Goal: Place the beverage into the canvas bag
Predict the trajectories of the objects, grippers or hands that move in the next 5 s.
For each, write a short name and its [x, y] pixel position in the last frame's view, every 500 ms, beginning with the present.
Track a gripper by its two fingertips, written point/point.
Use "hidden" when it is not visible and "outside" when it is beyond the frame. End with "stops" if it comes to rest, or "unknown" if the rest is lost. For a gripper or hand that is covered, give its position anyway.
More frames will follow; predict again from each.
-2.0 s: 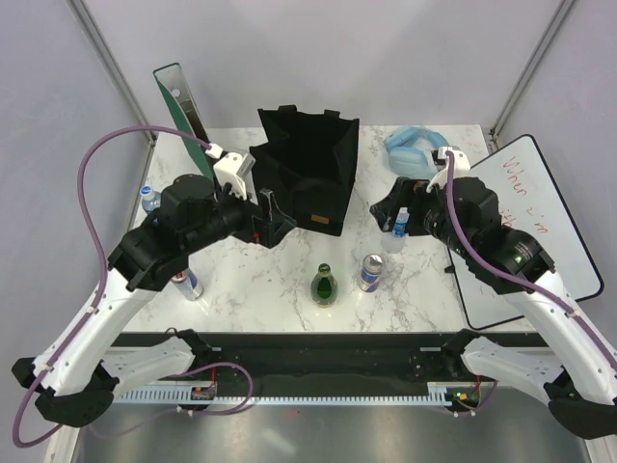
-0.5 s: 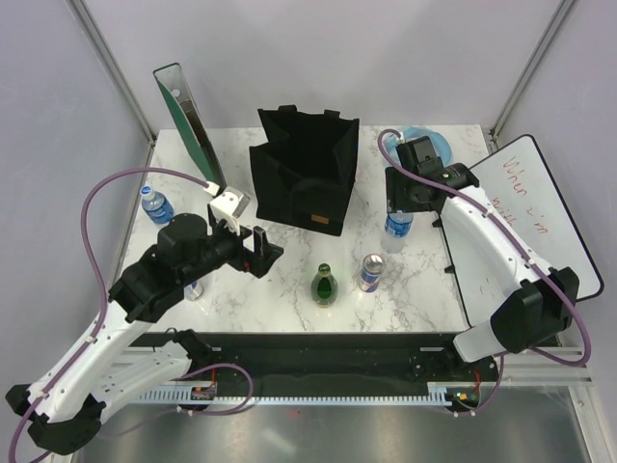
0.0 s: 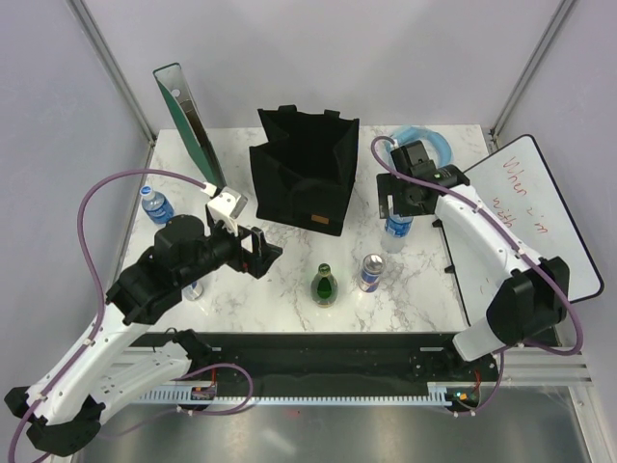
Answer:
blue-label water bottle: [396, 231] [396, 231] [405, 206] [387, 100] [309, 122] [309, 144] hidden hidden hidden [300, 167] [301, 167]
robot's right gripper: [386, 215]/[418, 212] [386, 219]/[413, 216] [397, 194]/[417, 192] [392, 90]/[414, 90] [314, 116]/[335, 112] [309, 138]/[328, 132] [302, 169]/[319, 162] [302, 176]/[319, 168] [300, 176]/[320, 167] [304, 130]/[331, 122] [338, 155]/[366, 148]

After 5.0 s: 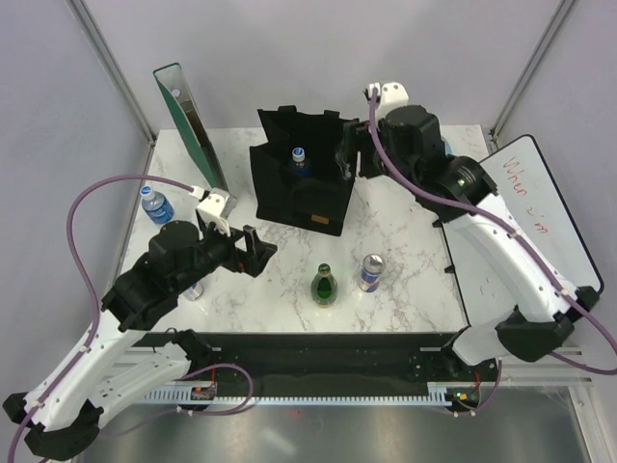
blue and silver can: [370, 273] [370, 273] [370, 273] [370, 273] [370, 256] [360, 179] [326, 151] [316, 150] [320, 126] [325, 86] [324, 90]
robot's left gripper: [245, 232]/[276, 245] [244, 233]/[275, 245] [244, 233]/[275, 245] [245, 233]/[276, 246] [243, 233]/[274, 245] [248, 225]/[281, 232] [270, 214]/[302, 224] [280, 197]/[309, 209] [265, 151]/[296, 159] [274, 124]/[288, 123] [280, 114]/[289, 116]
robot's right gripper: [338, 155]/[366, 148] [358, 248]/[386, 240] [363, 269]/[388, 261] [362, 270]/[383, 264] [364, 258]/[385, 252] [357, 174]/[382, 167] [322, 128]/[346, 122] [309, 137]/[331, 130] [316, 109]/[338, 109] [351, 53]/[352, 64] [355, 64]/[346, 72]

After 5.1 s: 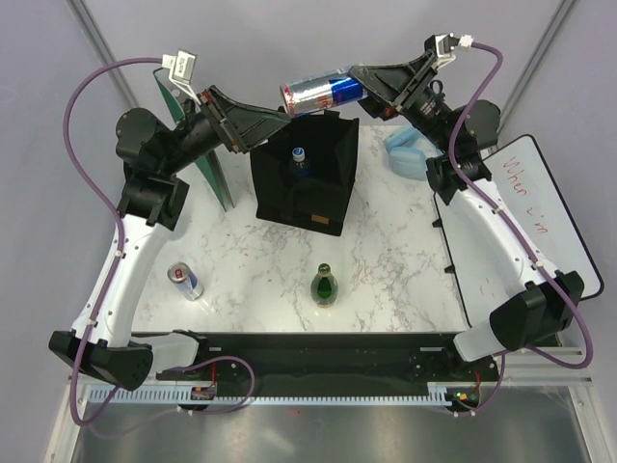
blue and silver can: [324, 93] [312, 109] [314, 114] [308, 121] [294, 98] [307, 144] [278, 156] [285, 164] hidden hidden hidden
robot's left gripper: [280, 112]/[289, 115] [285, 110]/[291, 113] [294, 119]/[298, 119] [298, 131]/[303, 129] [276, 109]/[292, 106] [285, 146]/[305, 149] [268, 155]/[288, 159] [275, 166]/[294, 170] [278, 174]/[296, 179] [277, 177]/[295, 182] [272, 165]/[296, 171]
robot's right gripper: [352, 69]/[344, 77] [338, 84]/[332, 94] [334, 89]/[329, 98] [326, 97]/[322, 106] [354, 120]/[372, 130] [331, 167]/[359, 167] [342, 175]/[343, 175] [335, 181]/[335, 181] [333, 180]/[333, 180] [332, 179]/[333, 179] [325, 177]/[338, 176]

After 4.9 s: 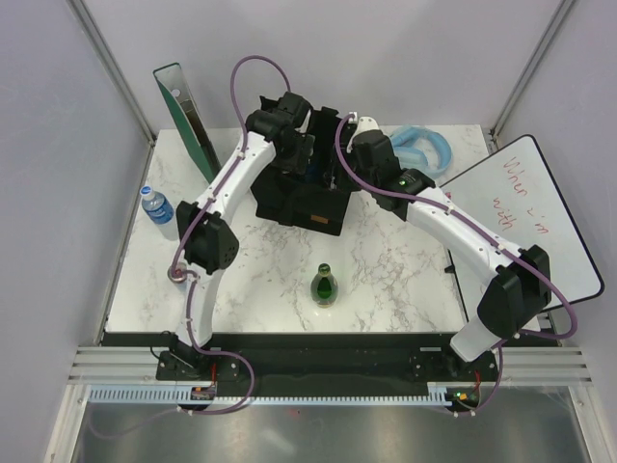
green glass bottle: [324, 287] [324, 287] [324, 287] [324, 287] [324, 287] [324, 287] [331, 276] [342, 204] [324, 166] [311, 158] hidden
robot's left gripper: [273, 168]/[297, 174] [267, 148]/[295, 154] [251, 124]/[290, 127] [228, 195]/[263, 198] [229, 195]/[265, 197] [227, 193]/[263, 195] [238, 171]/[274, 170] [252, 161]/[285, 159] [271, 166]/[281, 165] [274, 174]/[275, 174] [274, 174]/[275, 174]
robot's right gripper: [325, 177]/[338, 176] [326, 176]/[342, 175] [335, 167]/[365, 158] [318, 262]/[342, 243] [315, 280]/[333, 266] [321, 274]/[329, 268] [327, 263]/[337, 256] [348, 185]/[360, 179] [325, 147]/[338, 141] [309, 144]/[321, 138] [315, 159]/[326, 154]

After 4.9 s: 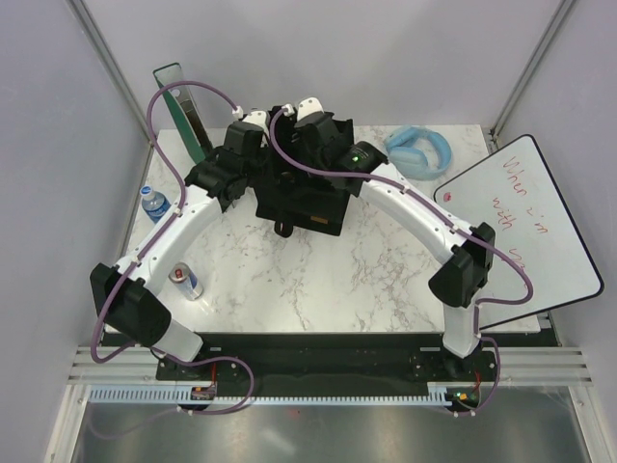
robot's left gripper: [274, 174]/[275, 174] [274, 174]/[275, 173] [273, 174]/[276, 174] [261, 172]/[286, 171] [243, 163]/[276, 161] [170, 206]/[203, 189] [158, 272]/[177, 244] [168, 283]/[183, 253] [164, 292]/[178, 264] [164, 291]/[180, 259] [176, 280]/[186, 263]
robot's right gripper: [313, 160]/[324, 154] [321, 166]/[331, 162] [318, 183]/[328, 179] [317, 181]/[330, 176] [313, 148]/[335, 142] [316, 147]/[351, 136] [328, 168]/[363, 156] [332, 166]/[368, 153] [328, 168]/[363, 155] [326, 168]/[361, 155] [325, 171]/[360, 158]

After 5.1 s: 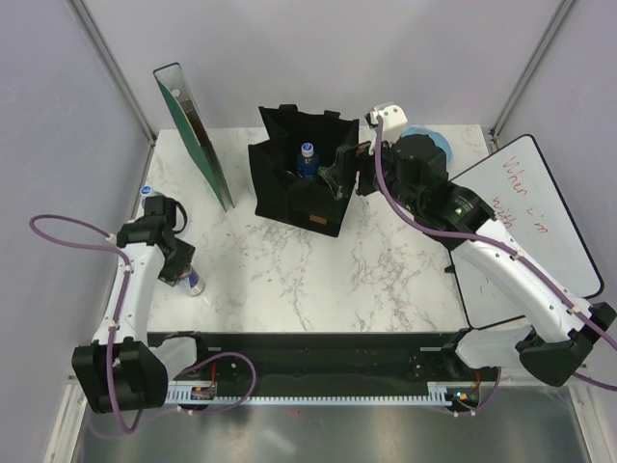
blue and silver can: [189, 278] [239, 241] [262, 179] [287, 138] hidden hidden hidden hidden hidden hidden hidden
robot's left gripper: [177, 281]/[187, 263] [240, 248]/[258, 239] [244, 182]/[266, 177] [256, 127]/[279, 124] [291, 117]/[313, 117] [276, 116]/[297, 116] [273, 123]/[292, 124] [274, 127]/[294, 128] [288, 126]/[307, 127] [291, 127]/[310, 129] [278, 128]/[297, 129]
robot's right gripper: [325, 172]/[359, 158] [322, 217]/[353, 201] [337, 184]/[373, 178] [332, 170]/[350, 170] [339, 174]/[339, 174] [339, 175]/[339, 175] stops

